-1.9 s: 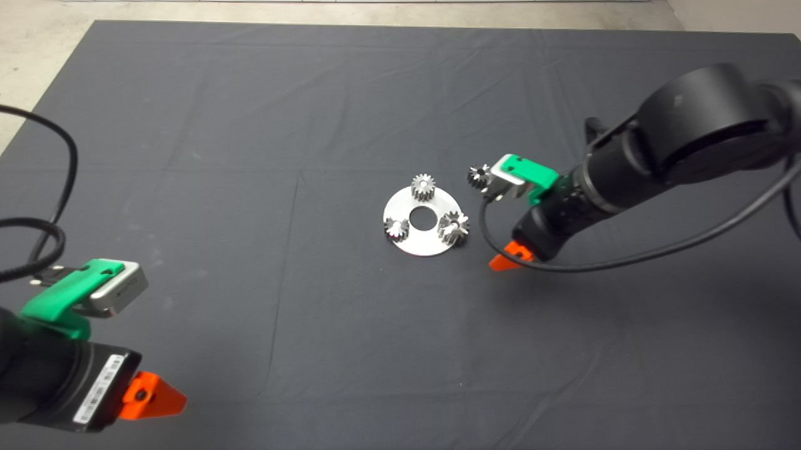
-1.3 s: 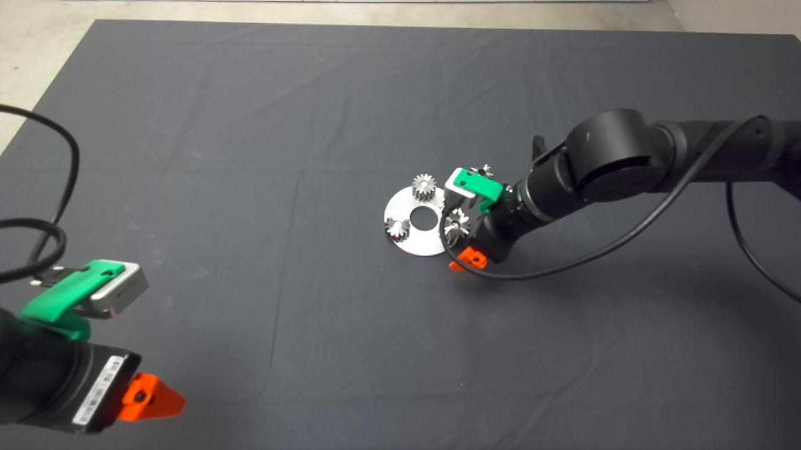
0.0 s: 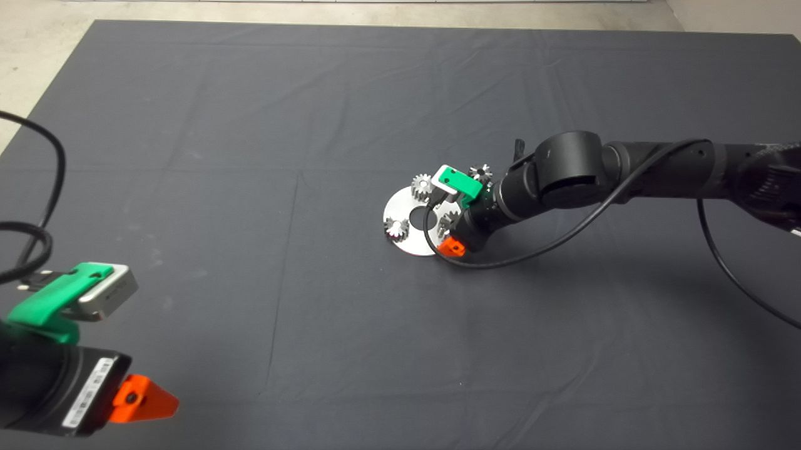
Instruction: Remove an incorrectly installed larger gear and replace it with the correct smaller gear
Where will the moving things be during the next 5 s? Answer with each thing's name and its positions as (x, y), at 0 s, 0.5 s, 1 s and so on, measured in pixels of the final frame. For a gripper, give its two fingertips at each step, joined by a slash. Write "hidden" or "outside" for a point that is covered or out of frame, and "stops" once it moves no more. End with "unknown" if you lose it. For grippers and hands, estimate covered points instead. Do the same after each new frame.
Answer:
large metal gear: (453, 228) (453, 228) (453, 228) (453, 228) (453, 228) (453, 228) (453, 228) (455, 223) (458, 214) (483, 215) (521, 231)
robot's right gripper: (440, 246)/(464, 211) (439, 244)/(461, 213) (440, 234)/(460, 205) (440, 238)/(457, 212) (444, 241)/(459, 217) (447, 240)/(460, 218) (449, 238)/(461, 218) (449, 238)/(461, 219) (452, 226)/(464, 207) (472, 224)/(485, 205) (519, 235)/(533, 217)

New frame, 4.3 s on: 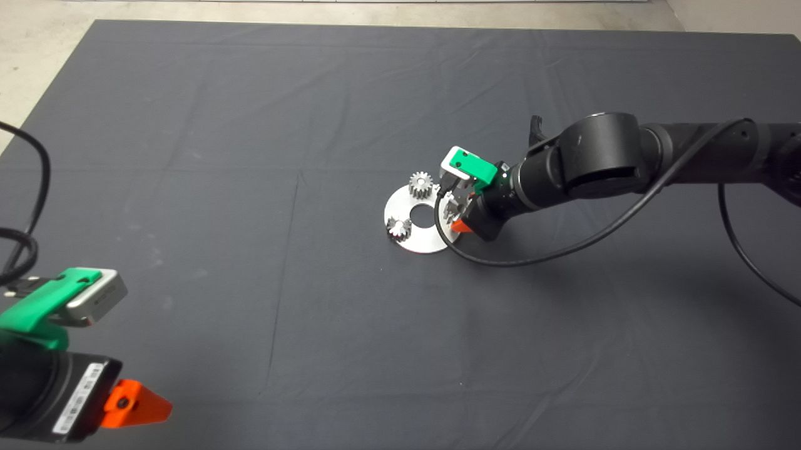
large metal gear: (459, 210) (509, 220) (525, 247) (526, 252) (525, 255) stops
robot's right gripper: (456, 220)/(468, 201) (506, 230)/(519, 211) (522, 258)/(536, 240) (522, 258)/(537, 241) (519, 256)/(536, 236) (507, 227)/(530, 209) (489, 195)/(518, 179) (489, 175)/(519, 163) (477, 174)/(507, 164) (469, 172)/(499, 162) (469, 181)/(498, 170)

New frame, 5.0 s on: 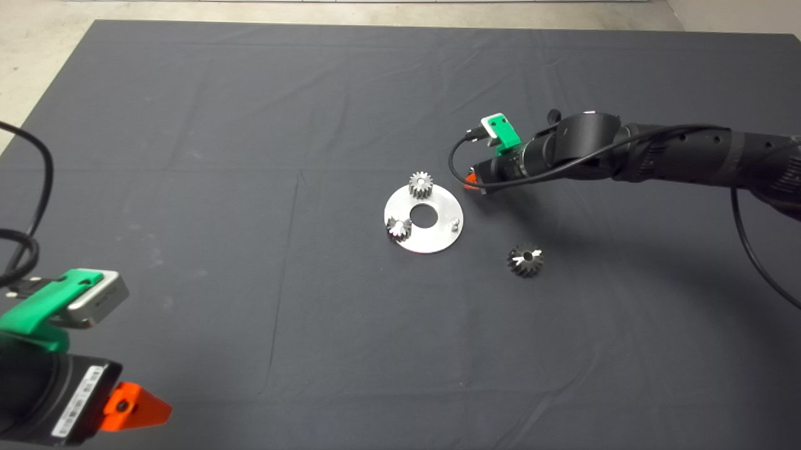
small metal gear: (479, 176) (479, 176) (479, 176) (479, 176) (479, 176) (476, 175) (472, 178) (470, 191) (465, 223) stops
robot's left gripper: (76, 403)/(169, 411) (76, 403)/(169, 411) (76, 403)/(169, 411) (76, 403)/(169, 411) (76, 403)/(169, 411) (76, 403)/(169, 411) (75, 403)/(168, 411) (95, 394)/(184, 412) stops
robot's right gripper: (469, 181)/(498, 170) (474, 178)/(499, 169) (473, 174)/(493, 168) (473, 173)/(491, 167) (473, 173)/(490, 168) (473, 174)/(489, 169) (460, 158)/(477, 149) (461, 191)/(478, 179) (456, 223)/(472, 211) (455, 232)/(470, 220) (454, 224)/(469, 213)

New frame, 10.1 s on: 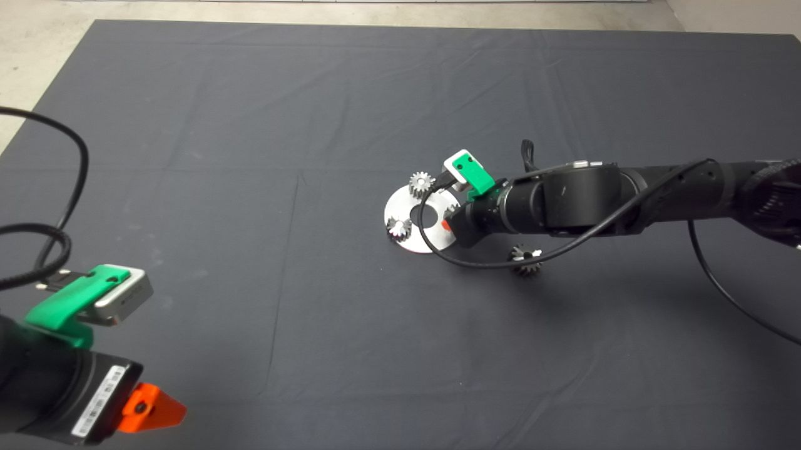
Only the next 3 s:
robot's right gripper: (447, 219)/(463, 208) (447, 220)/(463, 209) (448, 219)/(463, 209) (448, 219)/(464, 208) (447, 218)/(466, 205) (475, 224)/(499, 204) (602, 315)/(634, 291)

